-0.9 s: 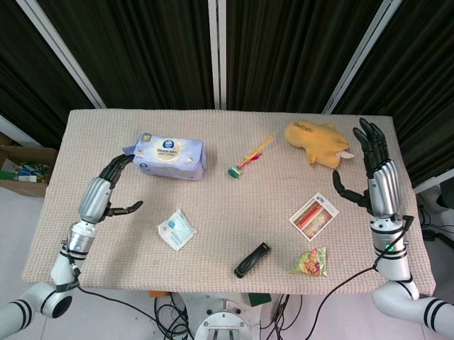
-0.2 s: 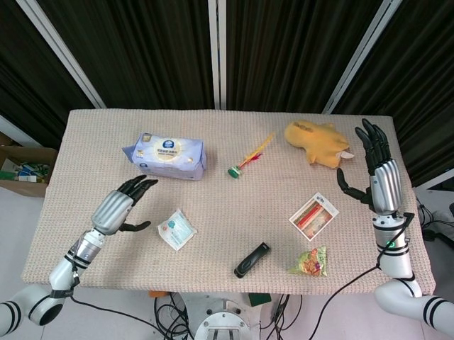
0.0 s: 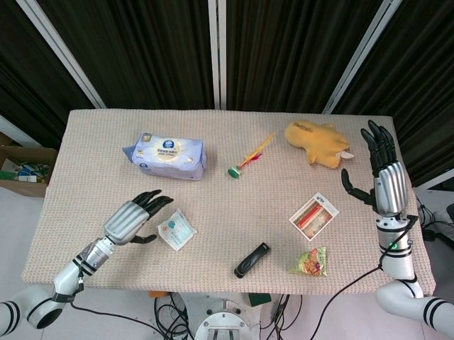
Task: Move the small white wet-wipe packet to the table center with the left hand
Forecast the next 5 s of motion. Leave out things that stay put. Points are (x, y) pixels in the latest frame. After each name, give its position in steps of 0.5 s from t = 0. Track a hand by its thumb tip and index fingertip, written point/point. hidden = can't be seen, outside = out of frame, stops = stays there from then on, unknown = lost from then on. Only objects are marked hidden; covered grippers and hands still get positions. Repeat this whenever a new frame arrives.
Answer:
small white wet-wipe packet: (177, 230) (177, 230) (177, 230) (174, 232) (175, 232) (198, 211) (235, 192) (254, 190) (255, 193) (252, 195) (250, 195)
left robot hand: (156, 236)/(173, 200) (166, 246)/(190, 215) (169, 246)/(194, 220) (168, 244)/(185, 228) (172, 239)/(183, 228) (197, 218)/(206, 207) (233, 199)/(242, 188) (253, 199)/(264, 182) (235, 205)/(256, 166) (142, 216)/(147, 171) (86, 223)/(82, 174)
right robot hand: (344, 169)/(362, 129) (343, 170)/(358, 131) (348, 171)/(362, 131) (352, 170)/(367, 131) (354, 170)/(370, 131) (364, 169)/(381, 129) (376, 168)/(399, 129) (381, 167)/(404, 127) (385, 172)/(407, 133) (393, 206)/(408, 168) (398, 226)/(409, 189)

